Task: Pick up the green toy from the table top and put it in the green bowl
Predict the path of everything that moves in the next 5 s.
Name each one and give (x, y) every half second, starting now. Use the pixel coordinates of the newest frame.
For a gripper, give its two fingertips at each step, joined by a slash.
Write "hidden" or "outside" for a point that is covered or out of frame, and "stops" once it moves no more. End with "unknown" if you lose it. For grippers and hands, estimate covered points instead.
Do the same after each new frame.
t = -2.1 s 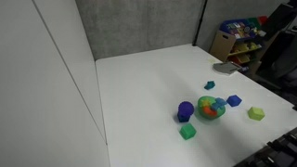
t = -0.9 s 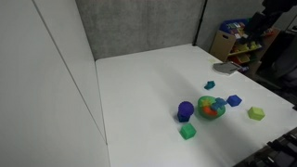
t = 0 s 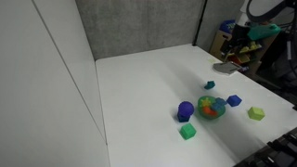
teal toy: (210, 85) (210, 85) (210, 85) (210, 85) (210, 85) (210, 85) (210, 85) (210, 85) (210, 83) (212, 80) (215, 77)
gripper: (236, 55)/(223, 59) (227, 59)/(214, 62) (223, 65)/(210, 67) (224, 73)/(212, 74) (225, 80)/(213, 81) (221, 83)/(209, 85) (216, 83)/(205, 84) (215, 85)/(206, 85) (213, 84)/(208, 84) (213, 77)/(207, 78) (220, 76)/(215, 77)

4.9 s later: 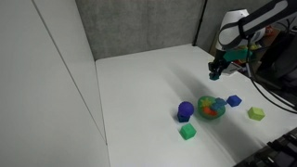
teal toy: (214, 76) (219, 87) (220, 99) (221, 105) (221, 110) (218, 111) (214, 108) stops
gripper: (219, 75)/(213, 76) (224, 85)/(218, 87) (226, 99)/(221, 102) (227, 104)/(222, 107) (225, 107)/(220, 111) (221, 108)/(217, 112) (218, 105)/(212, 109) (219, 94)/(209, 100) (231, 79)/(220, 85) (253, 58)/(240, 62) (275, 31)/(260, 35)

